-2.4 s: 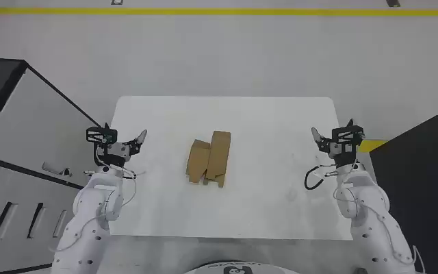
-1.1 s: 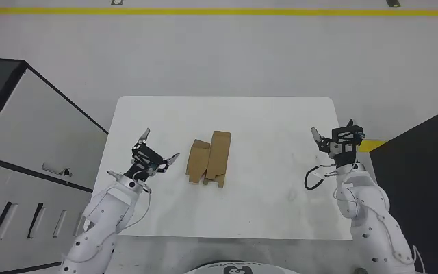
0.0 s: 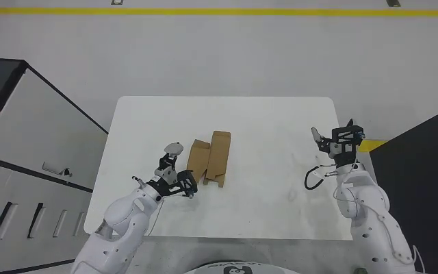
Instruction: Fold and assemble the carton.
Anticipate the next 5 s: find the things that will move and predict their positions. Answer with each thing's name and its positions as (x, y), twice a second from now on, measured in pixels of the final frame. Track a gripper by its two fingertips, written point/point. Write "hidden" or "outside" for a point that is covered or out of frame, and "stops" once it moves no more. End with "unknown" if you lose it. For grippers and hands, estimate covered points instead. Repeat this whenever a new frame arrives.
robot's left gripper: (176, 142)/(192, 172) (182, 147)/(194, 176) (187, 152)/(195, 181) (188, 155)/(195, 183) (190, 156)/(198, 185) (193, 160)/(198, 181) (194, 162)/(199, 181) (196, 164)/(199, 178) (196, 163)/(196, 163) (196, 159)/(196, 159) (199, 151)/(199, 151)

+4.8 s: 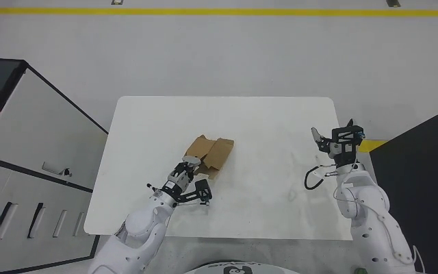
brown cardboard carton: (209, 156) (218, 152) (226, 149) (232, 152) (240, 159) (246, 159) (248, 154) (247, 149) (247, 143) (245, 139) (237, 144)
robot's left gripper: (197, 156)/(197, 156) (207, 152)/(207, 152) (209, 150)/(209, 150) (213, 156)/(213, 156) (212, 161)/(212, 161) (209, 165)/(209, 165) (221, 163)/(221, 163) (221, 161)/(221, 161) (227, 154)/(227, 153) (223, 147)/(223, 147) (217, 152)/(217, 152)
robot's right gripper: (309, 129)/(354, 123) (309, 129)/(354, 123) (309, 129)/(354, 123) (309, 129)/(354, 123) (309, 129)/(354, 123) (309, 129)/(354, 123) (309, 129)/(354, 123) (309, 129)/(354, 123) (309, 129)/(354, 123) (307, 129)/(352, 122) (295, 139)/(325, 126)

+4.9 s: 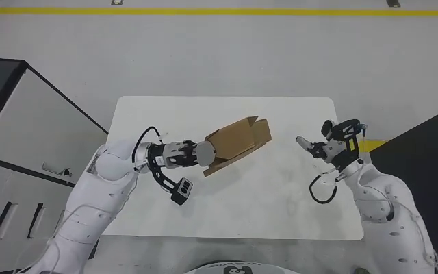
brown cardboard carton: (237, 143) (237, 146) (237, 149) (240, 151) (243, 153) (245, 154) (247, 155) (248, 156) (249, 160) (244, 161) (245, 162)
robot's left gripper: (217, 151)/(217, 151) (218, 154)/(218, 154) (218, 157)/(218, 156) (221, 158)/(221, 158) (222, 158)/(222, 158) (224, 160)/(224, 160) (226, 161)/(226, 160) (227, 160)/(227, 160) (228, 165)/(228, 164) stops
robot's right gripper: (294, 140)/(328, 125) (294, 138)/(314, 128) (302, 135)/(301, 133) (305, 137)/(291, 141) (307, 131)/(287, 143) (300, 132)/(276, 140) (292, 137)/(269, 145) (278, 148)/(265, 153) (269, 153)/(262, 155) (261, 154)/(259, 155) (263, 150)/(261, 150)

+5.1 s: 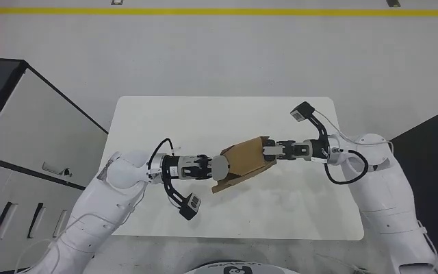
brown cardboard carton: (245, 162) (246, 163) (248, 165) (253, 161) (258, 153) (256, 147) (255, 134) stops
robot's left gripper: (230, 166)/(230, 166) (231, 167)/(231, 167) (233, 168)/(233, 168) (231, 168)/(232, 160) (212, 166)/(215, 148) (212, 163)/(212, 148) (198, 151)/(198, 143) (198, 151)/(198, 142) (196, 136)/(196, 141) (191, 126)/(196, 153) (187, 121)/(204, 164)
robot's right gripper: (262, 152)/(260, 152) (257, 157)/(254, 156) (253, 161)/(250, 160) (251, 160)/(251, 160) (261, 145)/(261, 145) (260, 141)/(260, 141) (257, 129)/(257, 129) stops

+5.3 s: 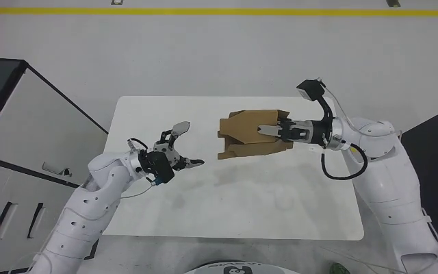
brown cardboard carton: (255, 134) (255, 134) (255, 134) (254, 135) (249, 136) (245, 138) (241, 139) (236, 139) (233, 140) stops
robot's left gripper: (187, 121)/(204, 164) (176, 117)/(193, 164) (172, 122)/(187, 166) (172, 122)/(187, 166) (173, 123)/(188, 166) (178, 122)/(192, 168) (176, 124)/(193, 169) (179, 123)/(196, 167) stops
robot's right gripper: (257, 129)/(257, 129) (257, 129)/(257, 129) (257, 129)/(257, 129) (257, 129)/(257, 129) (255, 131)/(255, 131) (249, 137)/(249, 137) (244, 133)/(244, 133) (236, 131)/(236, 131) (233, 132)/(233, 132) (230, 134)/(230, 134) (228, 139)/(228, 139)

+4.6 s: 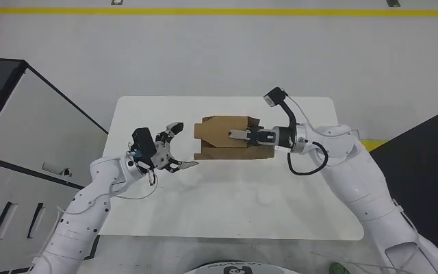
brown cardboard carton: (232, 138) (229, 140) (227, 145) (231, 144) (235, 139) (234, 137) (233, 136) stops
robot's left gripper: (180, 121)/(198, 165) (177, 120)/(196, 163) (176, 119)/(195, 163) (170, 117)/(190, 161) (163, 116)/(181, 150) (180, 127)/(180, 128) (196, 133)/(196, 134) (199, 139)/(199, 139) (197, 137)/(197, 138) (202, 136)/(202, 137) (203, 141)/(203, 142)
robot's right gripper: (229, 135)/(229, 135) (227, 139)/(227, 139) (226, 149)/(226, 149) (229, 142)/(228, 142) (233, 135)/(233, 135) (233, 133)/(233, 133) (230, 133)/(230, 133) (227, 132)/(227, 132) (227, 129)/(228, 129) (226, 134)/(226, 134) (225, 130)/(225, 130)

